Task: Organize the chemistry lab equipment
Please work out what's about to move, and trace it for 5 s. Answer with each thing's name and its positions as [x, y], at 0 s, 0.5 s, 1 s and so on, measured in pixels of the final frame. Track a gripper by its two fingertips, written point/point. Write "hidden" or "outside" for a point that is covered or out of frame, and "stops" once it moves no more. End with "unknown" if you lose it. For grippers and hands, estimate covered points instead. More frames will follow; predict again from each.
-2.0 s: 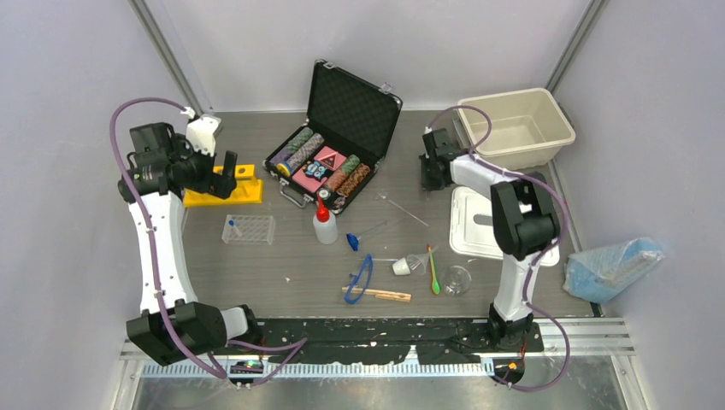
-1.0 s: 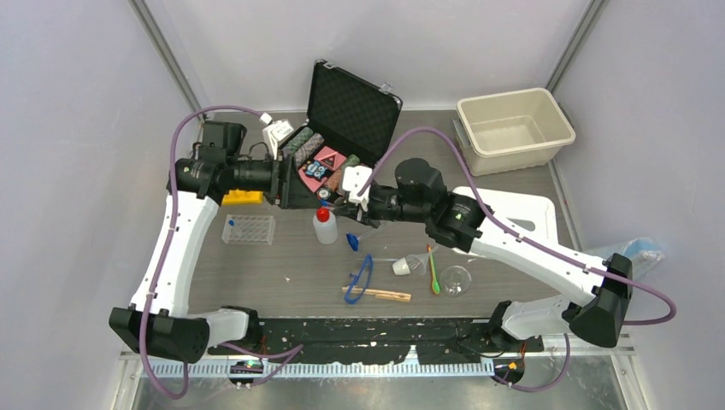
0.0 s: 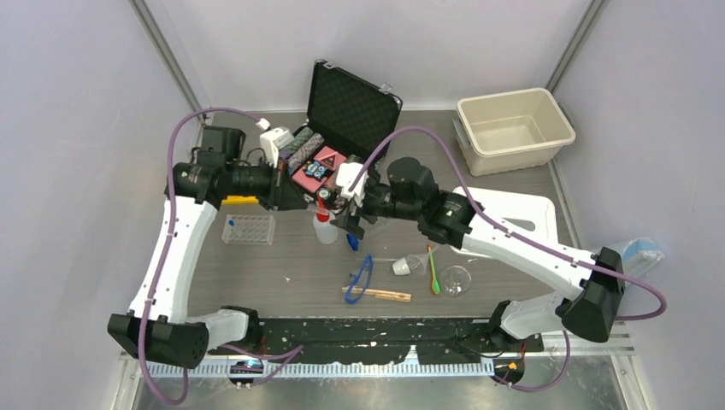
blue-capped test tube: [323, 211] [270, 209] [245, 210] [247, 213] stops
robot's left gripper: [306, 202]/[306, 203] [246, 204]/[247, 205] [246, 207]/[246, 207] [248, 209]/[249, 209] [249, 208]/[250, 208] [249, 209]/[250, 210] [249, 209]/[252, 211] [239, 197]/[257, 213] [228, 161]/[254, 184] [264, 186]/[284, 212] [274, 193]/[293, 219]
robot's right gripper: [333, 219]/[343, 181] [370, 200]/[386, 168] [388, 199]/[407, 170] [392, 201]/[410, 174] [394, 203]/[412, 175] [395, 202]/[414, 175] [396, 202]/[414, 175] [396, 201]/[414, 175] [403, 202]/[421, 175] [429, 243]/[438, 213] [458, 281]/[458, 252]

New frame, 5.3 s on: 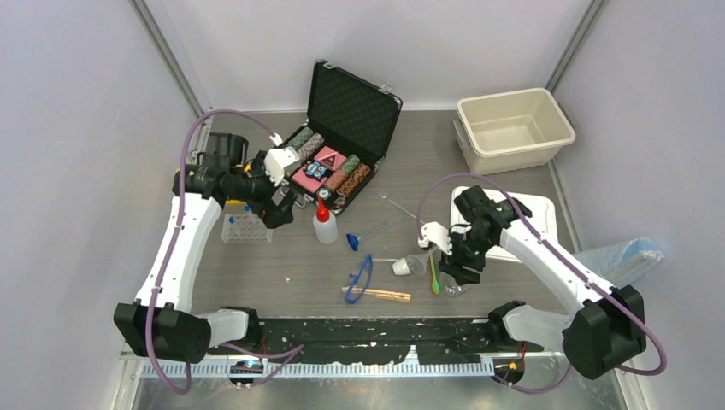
round clear glass dish: [454, 280] [455, 276] [453, 211] [493, 118] [501, 122] hidden [448, 167] stops
beige plastic bin: [514, 130] [514, 130] [514, 130] [514, 130] [510, 133] [497, 143] [471, 160] stops
robot's left gripper: [275, 192]/[293, 218] [274, 192]/[293, 218] [274, 192]/[293, 217] [275, 191]/[295, 216] [276, 193]/[297, 215] [276, 191]/[297, 214] [276, 194]/[296, 216] [275, 193]/[295, 215] [275, 186]/[295, 208] [273, 185]/[295, 207] [252, 189]/[280, 200]
robot's right gripper: [459, 283]/[459, 263] [456, 274]/[456, 268] [453, 221]/[455, 212] [498, 114]/[505, 109] [493, 127]/[499, 122] [467, 168]/[473, 164] [446, 171]/[452, 168] [442, 162]/[448, 159] [435, 166]/[451, 157] [441, 161]/[456, 138] [408, 269]/[401, 241]

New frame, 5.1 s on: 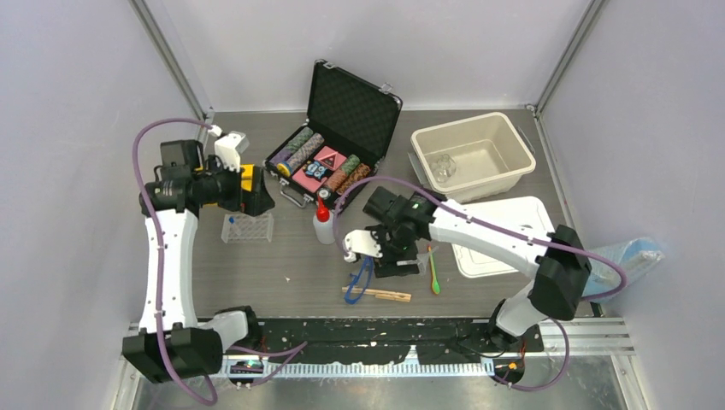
small white-capped glass bottle: [408, 265] hidden hidden hidden [379, 173] [361, 178] [354, 175] [350, 180] [348, 188] [348, 193] [347, 198]
robot's left gripper: [246, 193]/[275, 202] [244, 200]/[274, 211] [245, 201]/[275, 211] [263, 187]/[286, 197] [322, 179]/[324, 175] [344, 184]/[344, 173] [351, 181]/[351, 172] [352, 180]/[352, 174] [349, 191]/[352, 186] [351, 195]/[355, 191] [352, 195]/[356, 192]
robot's right gripper: [402, 273]/[395, 246] [401, 281]/[395, 260] [403, 277]/[399, 262] [389, 197]/[393, 181] [362, 185]/[366, 164] [343, 189]/[347, 167] [335, 185]/[340, 163] [339, 198]/[348, 165] [350, 197]/[356, 160] [350, 210]/[352, 180] [348, 209]/[350, 180]

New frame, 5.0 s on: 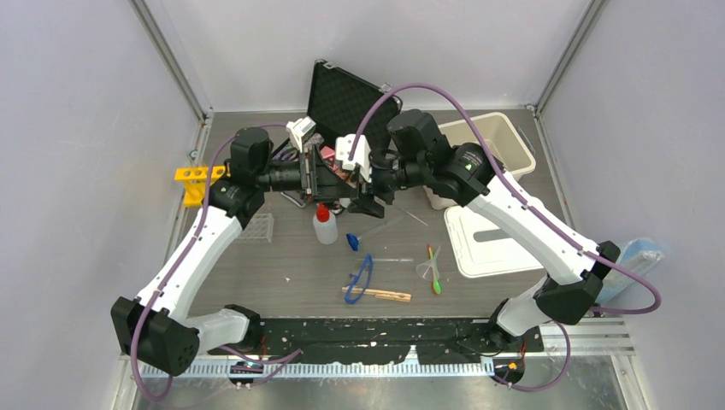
small white-capped glass bottle: [347, 198] [345, 198] [366, 180] hidden [445, 155] [446, 163] [446, 165] [446, 165] [446, 165] hidden [446, 162]
robot's left gripper: [352, 195]/[356, 192] [352, 195]/[356, 191] [342, 191]/[351, 179] [305, 160]/[321, 156] [295, 147]/[314, 148] [296, 145]/[315, 143] [296, 145]/[315, 143] [289, 147]/[311, 150] [277, 157]/[302, 168] stops
robot's right gripper: [348, 209]/[350, 180] [347, 203]/[348, 184] [355, 200]/[357, 182] [438, 138]/[450, 127] [441, 149]/[452, 142] [439, 156]/[450, 149] [437, 162]/[449, 155] [438, 156]/[459, 141] [407, 178]/[418, 160] [394, 205]/[399, 197] [392, 209]/[395, 203]

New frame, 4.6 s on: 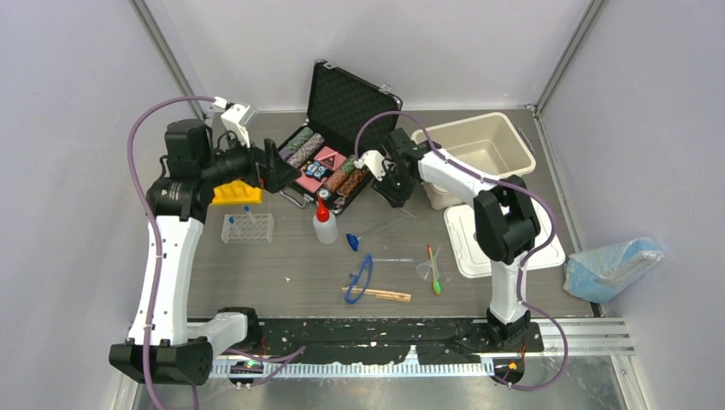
thin glass pipette: [404, 211] [404, 211] [410, 200] [457, 140] [462, 166] [460, 172] [459, 178] hidden hidden hidden hidden
robot's right gripper: [393, 206]/[398, 198] [391, 207]/[394, 202] [391, 193]/[392, 192] [461, 139]/[462, 137] [463, 168]/[462, 166] [457, 178]/[456, 176] [455, 178]/[454, 176] [463, 188]/[457, 178] [476, 161]/[468, 134] [412, 188]/[398, 157] [377, 229]/[363, 210]

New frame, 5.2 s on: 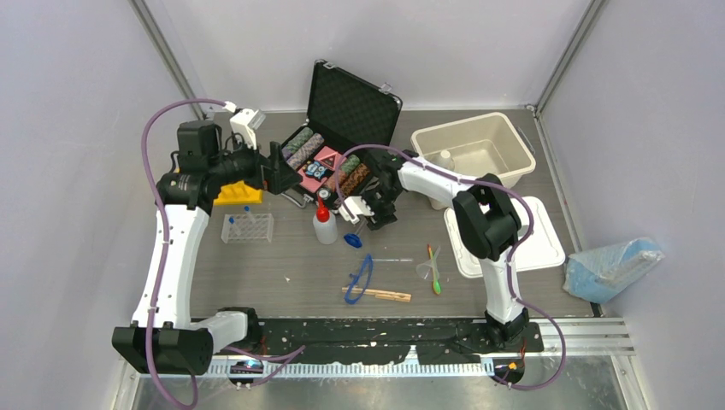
graduated cylinder with blue base: [369, 229] [369, 229] [371, 221] [396, 176] [470, 113] [473, 149] [475, 161] [475, 166] [475, 168] [475, 168] hidden
robot's right gripper: [376, 228]/[365, 214] [376, 230]/[367, 220] [372, 232]/[367, 226] [390, 177]/[390, 169] [465, 110]/[472, 112] [480, 141]/[485, 147] [478, 161]/[483, 165] [474, 163]/[479, 168] [465, 156]/[481, 172] [460, 122]/[487, 137] [396, 234]/[391, 204]

